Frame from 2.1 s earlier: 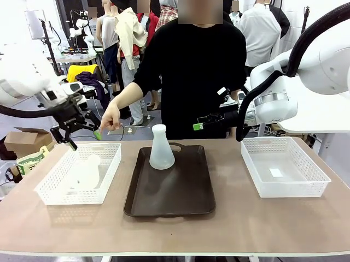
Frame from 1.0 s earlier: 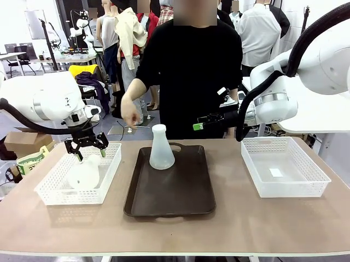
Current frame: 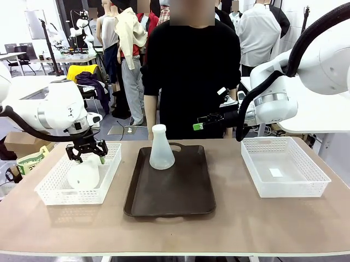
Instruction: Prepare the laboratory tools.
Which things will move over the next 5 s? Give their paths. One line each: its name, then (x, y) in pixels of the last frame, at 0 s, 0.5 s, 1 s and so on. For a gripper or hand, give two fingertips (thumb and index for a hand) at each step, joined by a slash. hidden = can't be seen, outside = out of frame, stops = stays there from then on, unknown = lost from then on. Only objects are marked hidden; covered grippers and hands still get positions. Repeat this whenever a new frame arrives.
translucent white conical flask: (85, 172) (84, 172) (83, 172) (83, 172) (83, 171) (83, 172) (83, 172) (83, 172) (83, 172) (82, 169) (74, 155)
hand on the left: (154, 142)/(151, 148) (154, 143)/(152, 149) (153, 143)/(150, 149) (150, 142)/(147, 149) (146, 142)/(143, 149) (143, 142)/(140, 149) stops
hand on the right: (224, 139)/(227, 145) (224, 139)/(227, 145) (222, 139)/(224, 145) (216, 139)/(218, 145) (208, 139)/(210, 146) (204, 139)/(206, 146) (203, 139)/(206, 146) (203, 139)/(206, 146) (203, 139)/(206, 146) (200, 137)/(202, 144) (187, 125)/(189, 133)
robot's left gripper: (103, 163)/(83, 166) (98, 166)/(86, 167) (98, 166)/(86, 168) (98, 166)/(86, 167) (96, 167)/(85, 168) (98, 165)/(86, 166) (98, 165)/(86, 167) (98, 165)/(86, 167) (98, 165)/(86, 167) (98, 163)/(86, 165) (90, 145)/(78, 147)

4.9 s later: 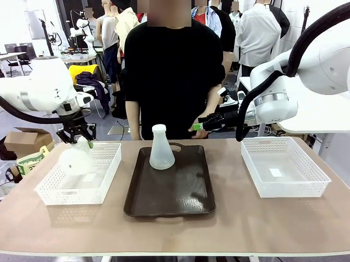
translucent white conical flask: (76, 157) (67, 147) (61, 144) (64, 145) (65, 145) (76, 138) (122, 112) (144, 103) (146, 108) (159, 123) (168, 133)
hand on the right: (189, 130)/(192, 138) (178, 114)/(180, 123) (174, 122)/(178, 139) (173, 122)/(177, 139) (174, 122)/(179, 139) (175, 120)/(180, 139) (176, 119)/(180, 138) (177, 119)/(180, 138) (176, 120)/(180, 138) (178, 121)/(182, 138) (188, 128)/(191, 141)
robot's left gripper: (91, 147)/(79, 149) (87, 135)/(74, 137) (84, 131)/(71, 132) (90, 128)/(77, 129) (90, 129)/(77, 130) (98, 125)/(86, 125) (146, 95)/(136, 93) (164, 83)/(156, 81) (165, 85)/(158, 82) (181, 105)/(175, 100) (195, 131)/(190, 123)

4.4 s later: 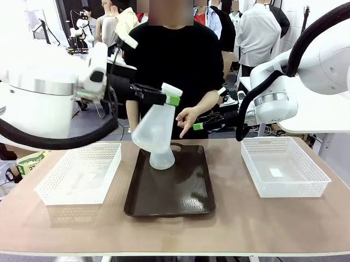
translucent white conical flask: (157, 121) (166, 131) (176, 141) (185, 152) (179, 151) (175, 154) (176, 163) (177, 169) (175, 171) (173, 174) (173, 174)
hand on the right: (177, 120)/(180, 138) (186, 126)/(189, 141) (195, 133)/(198, 144) (204, 140)/(207, 147) (204, 141)/(207, 148) (204, 141)/(207, 148) (206, 141)/(208, 148) (207, 141)/(210, 148) (207, 141)/(210, 148) (208, 141)/(211, 147) (209, 133)/(211, 140)
robot's left gripper: (176, 99)/(170, 96) (192, 124)/(187, 116) (201, 142)/(196, 133) (201, 137)/(195, 129) (191, 133)/(187, 126) (185, 139)/(181, 132) (188, 151)/(184, 143) (188, 155)/(185, 148) (185, 162)/(182, 152) (176, 172)/(173, 156) (174, 173)/(170, 157)

